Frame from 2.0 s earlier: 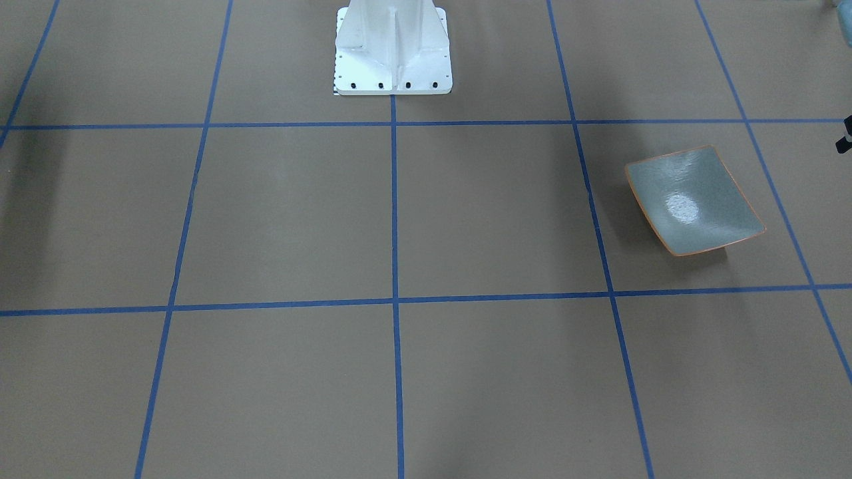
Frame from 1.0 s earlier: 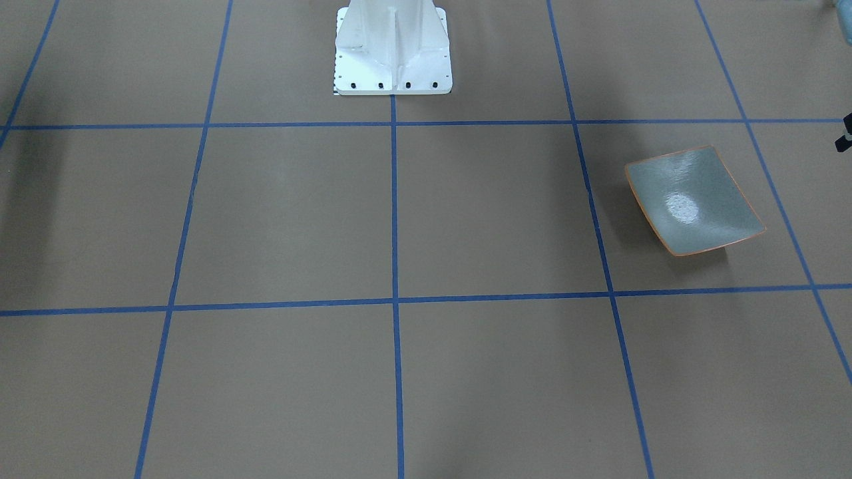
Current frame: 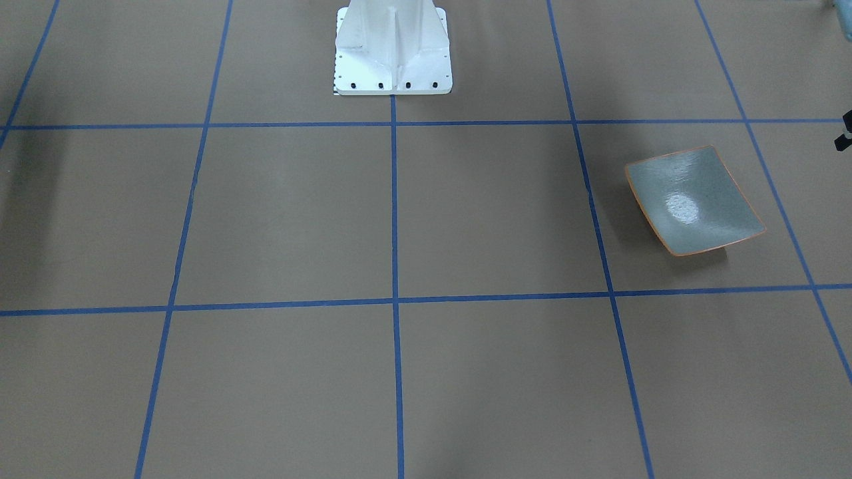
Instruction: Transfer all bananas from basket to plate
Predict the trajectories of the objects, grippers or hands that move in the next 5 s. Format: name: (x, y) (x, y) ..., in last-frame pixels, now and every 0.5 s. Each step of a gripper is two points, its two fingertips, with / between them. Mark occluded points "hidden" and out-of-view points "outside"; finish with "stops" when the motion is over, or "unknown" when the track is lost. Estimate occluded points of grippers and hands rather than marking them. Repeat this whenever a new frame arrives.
robot's left gripper: outside/(839, 148) outside/(839, 147) outside/(838, 146) outside/(838, 146) outside/(839, 146) outside/(838, 145) outside/(839, 144) outside/(839, 144) outside/(827, 136) stops

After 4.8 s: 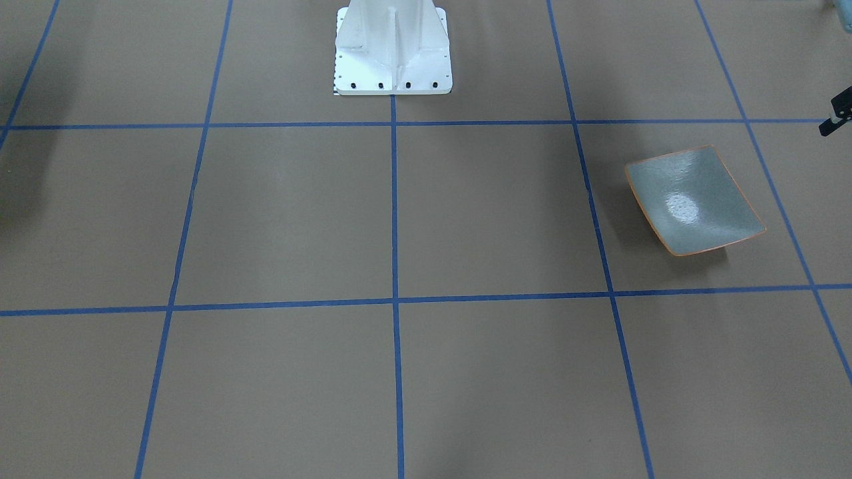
yellow banana: hidden hidden hidden hidden hidden hidden hidden (315, 176) (355, 164) (382, 153) (393, 142)
robot's left gripper: outside/(823, 133) outside/(823, 133) outside/(823, 132) outside/(823, 133) outside/(822, 140) (849, 165)/(808, 152) (805, 191)/(765, 173) (721, 205)/(678, 186) (663, 212)/(618, 183) (574, 217)/(530, 193) (511, 180)/(475, 162)
robot's right gripper: outside outside outside outside outside (41, 215)/(13, 219) (208, 198)/(182, 202) (329, 152)/(304, 159) (391, 134)/(366, 142) (409, 124)/(384, 133) (421, 113)/(397, 123)

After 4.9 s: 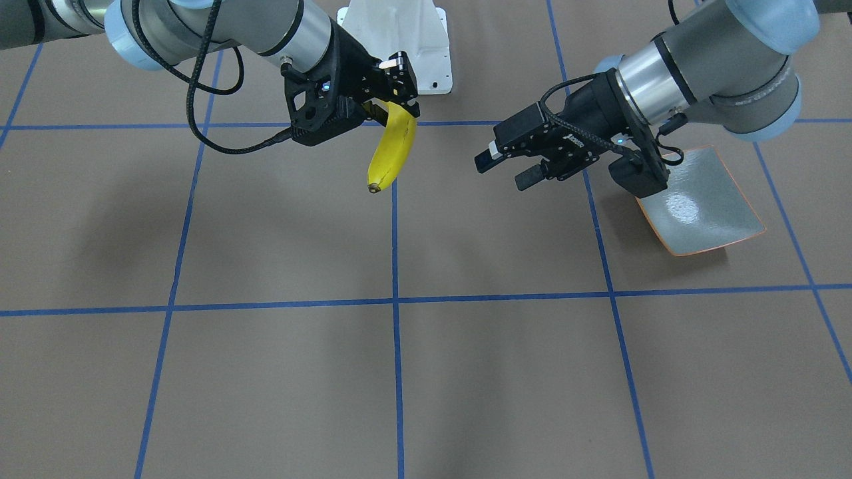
yellow banana: (391, 144) (399, 135) (402, 118) (405, 100) (406, 90) (408, 88) (409, 85) (411, 83) (412, 82) (433, 82) (458, 82)
robot's left gripper: (518, 187)/(480, 169) (481, 153)/(447, 131) (455, 129)/(422, 99) (437, 114)/(403, 87) (429, 105)/(398, 84) (421, 100)/(393, 81) (414, 96)/(388, 77) (408, 93)/(389, 77) (411, 88)/(396, 75) (413, 85)/(398, 73) (452, 94)/(440, 84)
robot's right gripper: (419, 115)/(394, 126) (429, 96)/(406, 109) (426, 67)/(404, 82) (425, 55)/(403, 73) (426, 52)/(405, 70) (426, 51)/(406, 70) (426, 49)/(405, 69) (425, 47)/(405, 68) (425, 45)/(405, 67) (428, 33)/(388, 78) (378, 56)/(338, 96)

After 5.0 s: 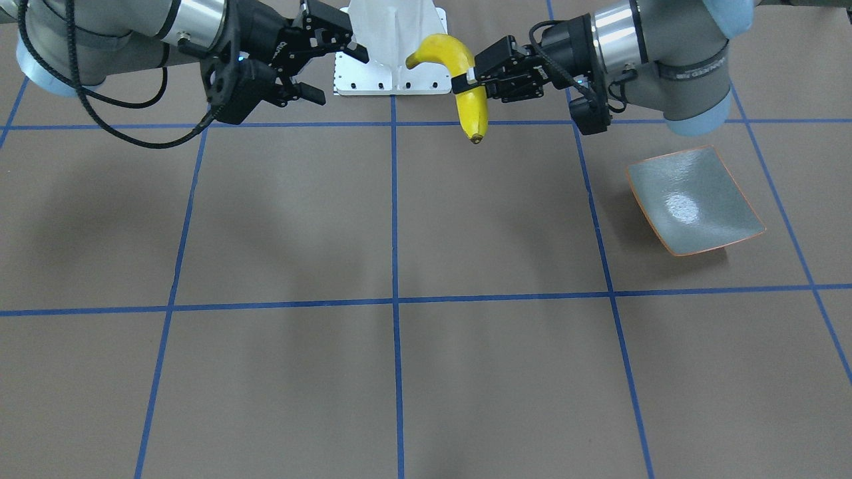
yellow banana: (461, 82) (559, 110) (629, 127) (696, 142) (730, 159) (724, 179) (721, 183) (713, 186) (703, 190) (692, 194) (688, 193)
robot's left gripper: (460, 96)/(449, 86) (581, 133)/(572, 126) (699, 164)/(693, 162) (728, 167)/(722, 167) (732, 172)/(727, 172) (724, 192)/(718, 193) (717, 197)/(710, 196) (703, 196)/(695, 196) (709, 197)/(694, 195) (719, 197)/(703, 195) (758, 211)/(744, 204)
robot's right gripper: (370, 61)/(331, 100) (301, 106)/(263, 135) (236, 146)/(200, 163) (223, 162)/(188, 175) (220, 171)/(185, 181) (219, 178)/(183, 187) (218, 180)/(182, 189) (219, 183)/(184, 191) (224, 184)/(189, 191) (225, 184)/(190, 191) (205, 205)/(170, 211)

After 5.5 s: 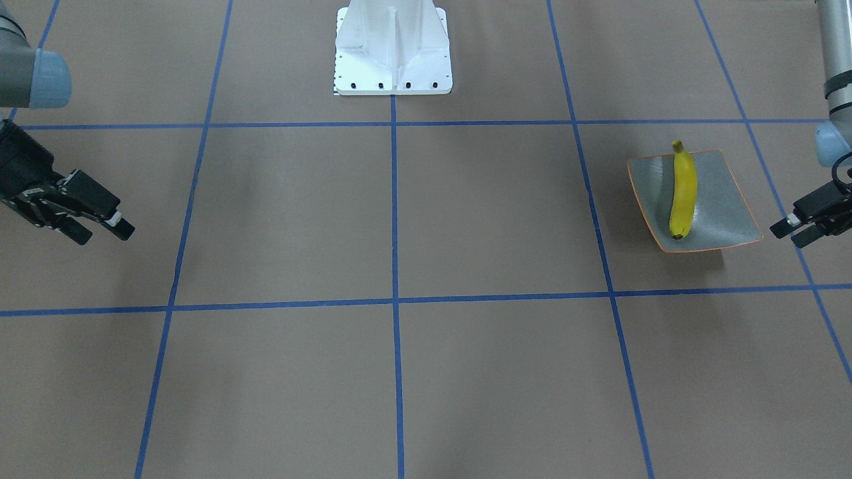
robot's left gripper: (791, 242)/(771, 233) (822, 269)/(790, 256) outside/(818, 266) outside/(830, 256) outside/(820, 224) outside/(818, 208) outside/(817, 202) outside/(816, 197) outside/(813, 191) stops
robot's right gripper: (133, 236)/(94, 240) (34, 258)/outside outside outside outside outside outside outside outside outside outside

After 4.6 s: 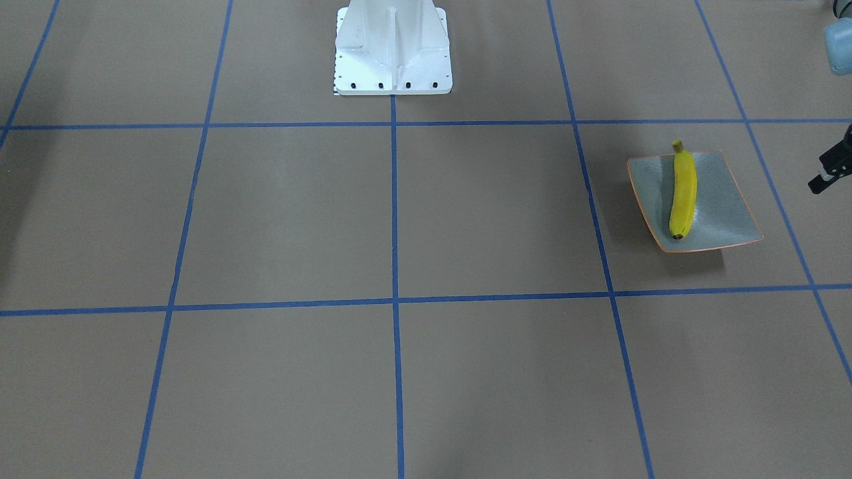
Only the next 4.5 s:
robot's left gripper: outside/(813, 191) outside/(813, 190) outside/(813, 189) outside/(812, 188) outside/(811, 185) outside/(810, 184) outside/(810, 184) outside/(808, 185) (844, 194)/(800, 191) (798, 204)/(758, 206)

